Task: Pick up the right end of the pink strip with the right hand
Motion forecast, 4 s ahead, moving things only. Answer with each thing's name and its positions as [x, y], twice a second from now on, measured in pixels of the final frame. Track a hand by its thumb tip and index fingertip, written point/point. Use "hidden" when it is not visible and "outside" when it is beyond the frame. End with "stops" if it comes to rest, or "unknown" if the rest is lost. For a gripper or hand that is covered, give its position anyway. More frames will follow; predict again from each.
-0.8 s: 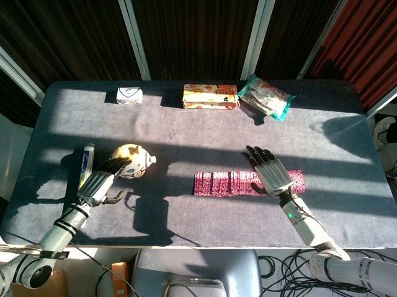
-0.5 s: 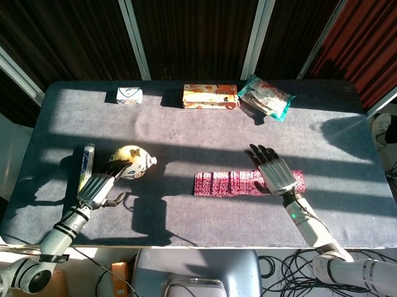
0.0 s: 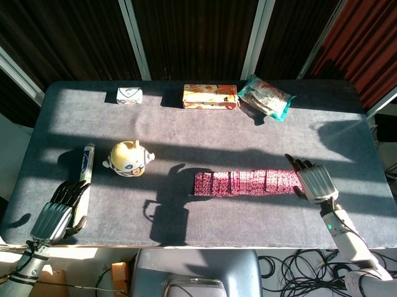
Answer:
pink patterned playing card: [295, 181] [295, 181] [295, 181] [302, 183] [327, 201] stops
pink patterned playing card: [290, 182] [290, 182] [290, 182] [290, 182] [290, 182] [290, 182] [290, 182] [294, 176] [312, 167]
left robot hand: [85, 217]/[89, 184] [64, 243]/[65, 211] [60, 249]/[61, 216] [59, 250]/[60, 216] [56, 249]/[58, 215] [56, 247]/[57, 214] [58, 246]/[59, 214] [58, 246]/[60, 213] [56, 244]/[58, 211]
right robot hand: [295, 187]/[286, 155] [299, 192]/[291, 170] [302, 194]/[295, 180] [309, 198]/[303, 185] [332, 214]/[327, 201] [313, 201]/[307, 188] [299, 194]/[293, 181] [301, 187]/[296, 176] [320, 177]/[317, 169]

